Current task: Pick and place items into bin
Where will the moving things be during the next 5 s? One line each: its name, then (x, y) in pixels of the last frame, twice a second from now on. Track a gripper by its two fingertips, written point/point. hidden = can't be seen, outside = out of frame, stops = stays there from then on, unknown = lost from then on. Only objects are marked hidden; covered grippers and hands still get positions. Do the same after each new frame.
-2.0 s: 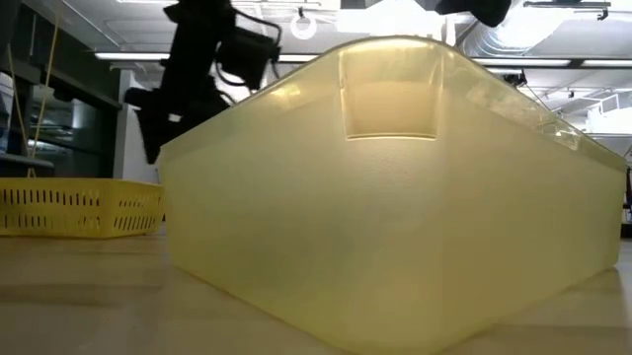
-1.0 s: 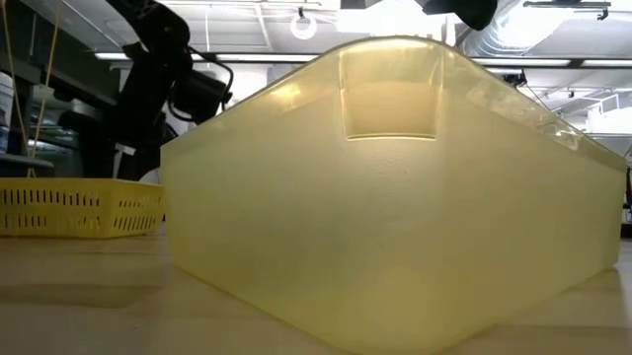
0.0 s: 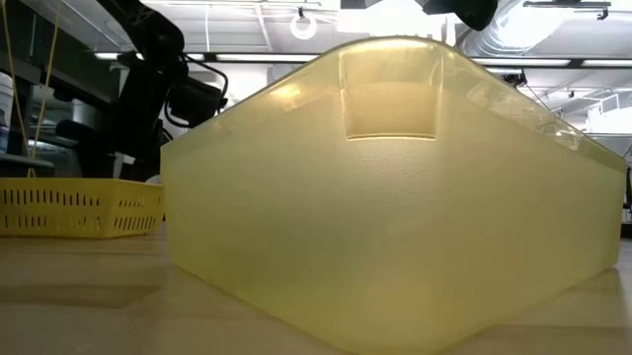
dark item: hidden hidden hidden hidden (144, 183) (199, 116) (249, 61) (266, 68) (285, 105) (299, 160) (308, 222)
left gripper: (95, 203)/(122, 201) (100, 206)/(123, 205) (105, 210)/(124, 209) (109, 211)/(126, 211) (125, 194)/(144, 194) (189, 115)/(216, 120) (238, 67)/(270, 71) (254, 79)/(285, 79) (272, 115)/(300, 113) (286, 165)/(314, 163) (294, 219)/(324, 217)
right gripper: (423, 12)/(428, 2) (423, 12)/(428, 2) (423, 12)/(428, 2) (422, 10)/(426, 1) (422, 9)/(426, 0) (425, 12)/(429, 1) (425, 19)/(421, 2) (443, 27)/(436, 3) (463, 34)/(459, 2) (461, 30)/(459, 1) (448, 22)/(450, 0)

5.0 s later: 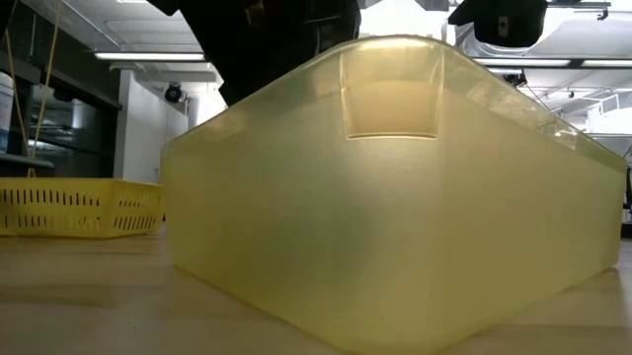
dark item: (308, 222) (311, 242) stops
left gripper: (294, 219)/(324, 217) (272, 182)/(326, 180) (263, 122)/(304, 111) (261, 95)/(294, 82) (257, 95)/(284, 83) (254, 96)/(271, 85) (253, 98)/(268, 87) stops
right gripper: (448, 22)/(450, 0) (474, 50)/(467, 19) (495, 77)/(506, 69) (480, 97)/(500, 95) (483, 119)/(511, 117) (486, 133)/(518, 131) (487, 140)/(520, 138) (488, 146)/(522, 146) (489, 153)/(523, 153) (505, 175)/(538, 175) (507, 195)/(533, 195)

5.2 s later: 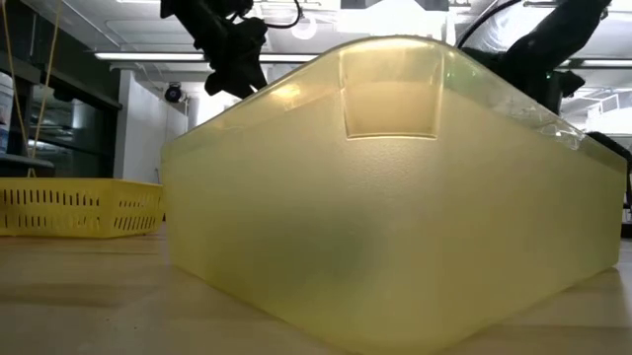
red cable bundle: hidden hidden hidden hidden hidden (330, 41) (330, 37) (330, 33) (328, 32) (315, 51) (272, 82)
left gripper: (252, 101)/(267, 90) (252, 101)/(267, 90) (251, 99)/(266, 88) (269, 82)/(280, 68) (287, 65)/(295, 49) (305, 48)/(310, 30) (309, 35)/(313, 18) (313, 22)/(316, 7) (314, 16)/(316, 7) (306, 35)/(307, 30) (273, 65)/(276, 61)
right gripper: (506, 204)/(528, 204) (496, 205)/(504, 205) (457, 150)/(465, 150) (413, 113)/(419, 111) (369, 77)/(374, 73) (325, 40)/(328, 35) (324, 37)/(327, 31) (324, 33)/(327, 27) (323, 32)/(326, 23) (324, 36)/(325, 15) (333, 33)/(340, 4)

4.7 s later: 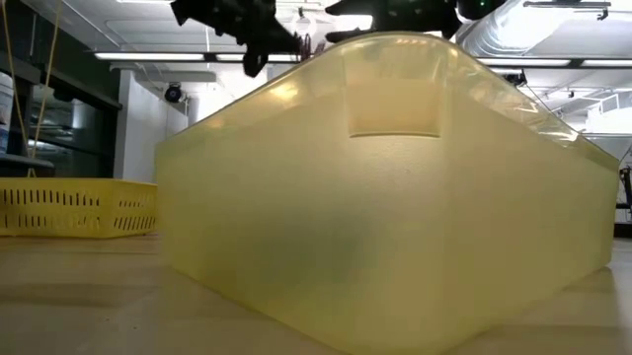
red cable bundle: (307, 63) (249, 95) (166, 105) (110, 117) (99, 126) (103, 132) (108, 139) (109, 145) (109, 151) (110, 159) (113, 167)
left gripper: (300, 48)/(302, 43) (255, 77)/(259, 72) (189, 74)/(195, 71) (139, 78)/(146, 77) (124, 86)/(132, 85) (127, 92)/(135, 91) (130, 98)/(139, 97) (127, 109)/(137, 108) (118, 118)/(132, 118) (139, 117)/(155, 115) (180, 110)/(196, 106)
right gripper: (325, 37)/(325, 10) (339, 31)/(350, 0) (345, 43)/(374, 33) (348, 45)/(377, 39) (348, 46)/(377, 39) (348, 46)/(376, 39) (348, 46)/(375, 39) (348, 46)/(375, 39) (348, 46)/(375, 39) (352, 54)/(380, 48) (358, 66)/(387, 62)

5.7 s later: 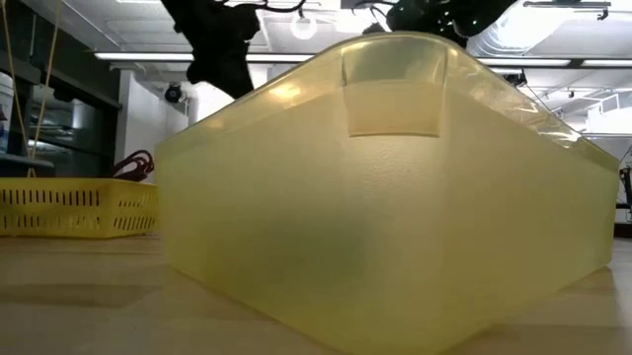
left gripper: (239, 102)/(254, 94) (243, 92)/(253, 84) (244, 94)/(253, 85) (246, 106)/(258, 99) (245, 125)/(263, 120) (245, 151)/(265, 147) (252, 171)/(273, 167) (264, 179)/(286, 176) (267, 187)/(288, 184) (263, 194)/(285, 192) (265, 204)/(284, 202)
right gripper: (367, 84)/(397, 82) (357, 145)/(385, 145) (352, 174)/(377, 174) (353, 169)/(378, 169) (360, 143)/(384, 143) (367, 112)/(391, 112) stops

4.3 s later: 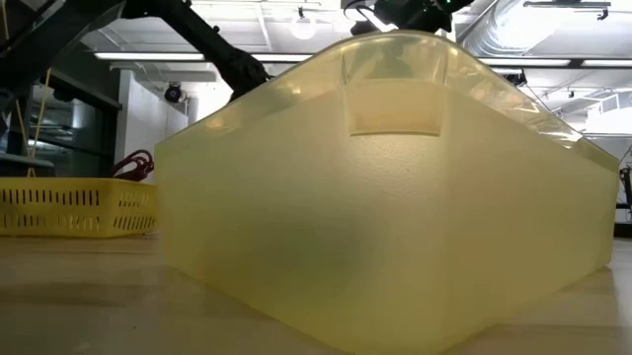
black coiled cable: hidden hidden hidden hidden hidden hidden hidden (254, 80) (217, 68) (157, 99) (109, 123)
left gripper: (265, 191)/(286, 189) (264, 200)/(284, 198) (267, 211)/(284, 209) (272, 215)/(279, 214) (273, 210)/(280, 209) (279, 174)/(286, 173) (273, 133)/(279, 132) (247, 80)/(255, 79) (213, 69)/(220, 68) (155, 99)/(163, 98) (107, 124)/(116, 123)
right gripper: (365, 108)/(389, 108) (365, 108)/(389, 108) (365, 108)/(389, 108) (365, 108)/(389, 108) (366, 108)/(390, 108) (373, 106)/(397, 106) (393, 91)/(417, 91) (423, 73)/(448, 73) (450, 63)/(477, 63) (456, 58)/(483, 60) (454, 57)/(482, 59)

